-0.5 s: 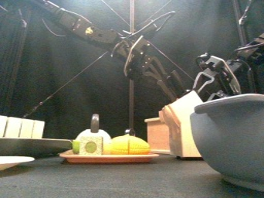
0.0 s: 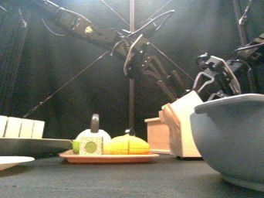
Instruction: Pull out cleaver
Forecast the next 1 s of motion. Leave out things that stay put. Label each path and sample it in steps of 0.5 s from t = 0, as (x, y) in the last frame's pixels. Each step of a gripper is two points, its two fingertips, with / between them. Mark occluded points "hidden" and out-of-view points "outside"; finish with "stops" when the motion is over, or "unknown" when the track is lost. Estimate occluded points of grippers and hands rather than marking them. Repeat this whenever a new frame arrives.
cleaver with dark handle: (176, 110) (169, 98) (161, 89)
robot's left gripper: (164, 79)/(168, 75) (156, 68)/(159, 64) (131, 54)/(132, 49)

